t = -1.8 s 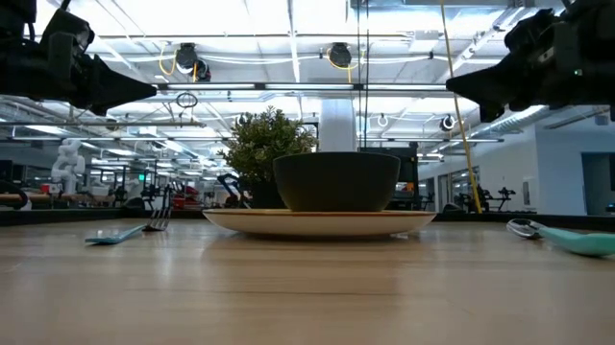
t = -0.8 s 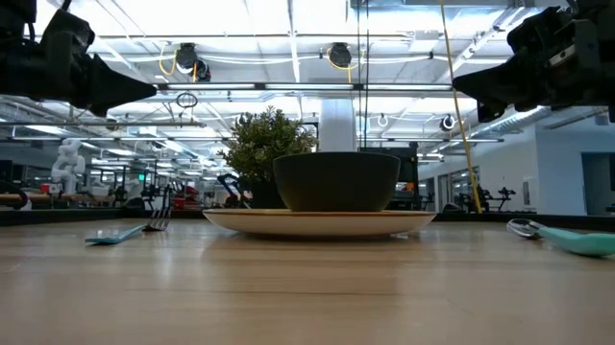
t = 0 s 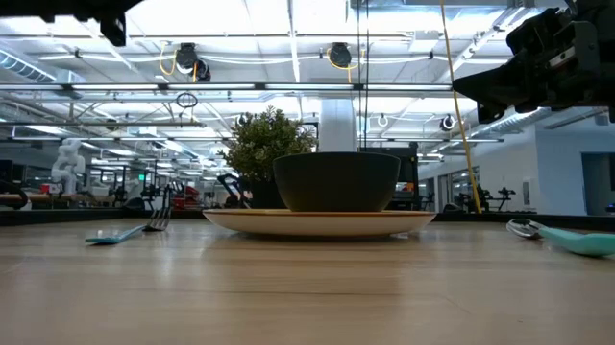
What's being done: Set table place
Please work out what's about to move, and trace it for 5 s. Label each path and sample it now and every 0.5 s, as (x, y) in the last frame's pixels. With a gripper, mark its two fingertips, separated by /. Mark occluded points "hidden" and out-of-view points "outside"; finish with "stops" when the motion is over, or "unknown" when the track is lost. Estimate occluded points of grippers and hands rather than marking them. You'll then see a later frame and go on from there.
fork with teal handle: (136, 228) (136, 228) (136, 228) (136, 228) (136, 228) (136, 228) (136, 228) (156, 229) (180, 230) (195, 230) (192, 230)
robot's left gripper: outside (170, 37)/(170, 37) (179, 90)/(179, 90) (159, 159)/(159, 159) (134, 187)/(135, 186) (135, 196)/(145, 186) (114, 238)/(132, 230) (137, 235)/(155, 226) (149, 246)/(168, 237) (185, 228)/(203, 215) (176, 253)/(190, 251)
robot's right gripper: (459, 108)/(459, 108) (460, 113)/(460, 113) (460, 113)/(460, 113) (460, 114)/(460, 114) (459, 118)/(459, 118) stops

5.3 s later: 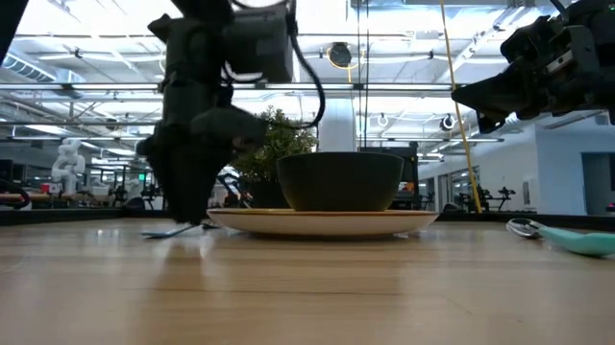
fork with teal handle: (184, 228) (182, 228) (182, 228) (182, 228) (190, 229) (204, 226) (189, 224) stops
white plate with orange rim: (324, 222) (324, 222) (324, 222) (324, 222) (337, 223) (414, 227) stops
dark bowl: (340, 181) (340, 181) (340, 181) (340, 181) (352, 181) (423, 176) stops
robot's left gripper: (184, 221)/(196, 222) (173, 224)/(184, 228) (170, 221)/(181, 227) (170, 231)/(183, 235) (166, 255)/(169, 255) (185, 230)/(185, 230) (206, 168)/(206, 168) (204, 173)/(204, 173) (188, 199)/(195, 201) (168, 221)/(183, 231) (177, 229)/(187, 231)

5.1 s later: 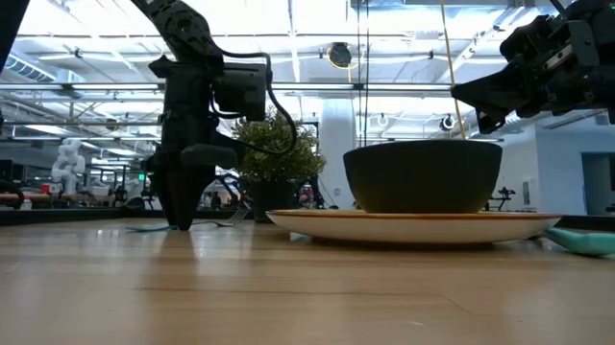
fork with teal handle: (189, 224) (194, 224) (200, 225) (204, 224) (207, 223) (207, 223) (207, 223) (207, 223) (207, 223) (208, 217) (212, 200)
robot's left gripper: (179, 229)/(187, 231) (173, 245)/(178, 246) (182, 240)/(183, 240) (198, 208)/(198, 208) (198, 207)/(198, 207) (213, 206)/(213, 206) (214, 208)/(214, 208) (204, 221)/(214, 221) (200, 230)/(210, 232) (204, 232)/(204, 232) (209, 217)/(209, 217)

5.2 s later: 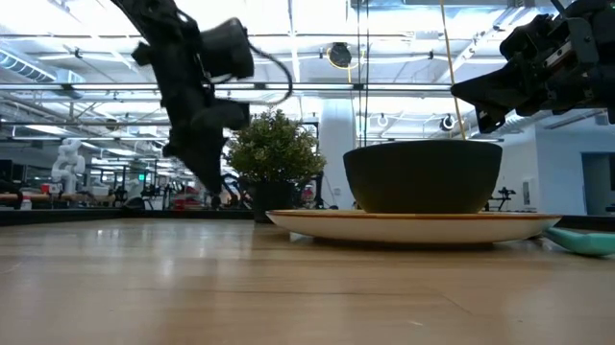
fork with teal handle: (213, 194) (220, 156) (229, 142) (243, 133) (248, 130) (249, 129) (249, 129) (249, 130) (249, 131) (263, 109) (262, 64)
robot's left gripper: (217, 194)/(218, 194) (225, 158)/(225, 158) (233, 142)/(233, 142) (244, 135)/(245, 135) (249, 133)/(249, 133) (249, 134)/(249, 134) (248, 135)/(249, 135) (248, 135)/(249, 135) (247, 136)/(247, 136) (256, 129)/(256, 128) (275, 68)/(275, 68)

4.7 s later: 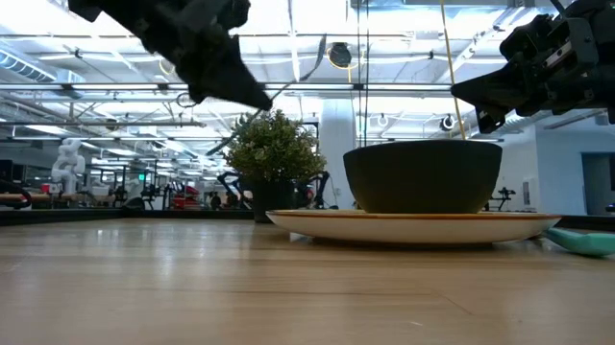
fork with teal handle: (269, 101) (257, 40) (213, 28) (180, 18) (173, 28) (174, 34) (175, 35) (175, 35) (175, 35) (175, 35) (180, 42)
robot's left gripper: (270, 105)/(270, 105) (264, 34)/(264, 34) (219, 24)/(219, 24) (183, 7)/(183, 6) (178, 22)/(178, 22) (178, 24)/(178, 24) (179, 31)/(179, 30) stops

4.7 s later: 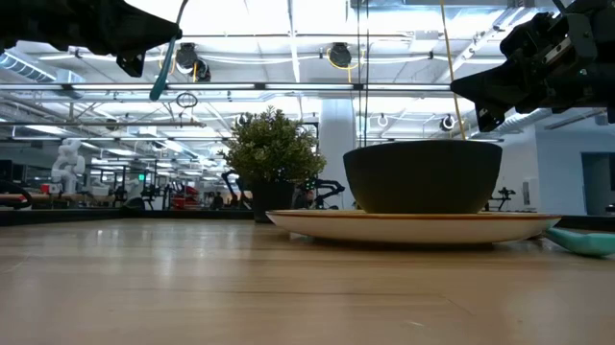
fork with teal handle: (175, 35) (184, 46) (193, 57) (202, 69) (229, 87) (244, 99) (251, 118) (262, 137) (273, 149) (285, 152) (298, 149)
robot's left gripper: (179, 30)/(179, 29) (186, 41)/(185, 41) (200, 49)/(199, 49) (208, 62)/(208, 61) (237, 51)/(237, 50) (254, 99)/(254, 99) (257, 114)/(257, 113) (275, 144)/(275, 144) (280, 140)/(280, 139) (291, 155)/(291, 155) (303, 150)/(304, 149)

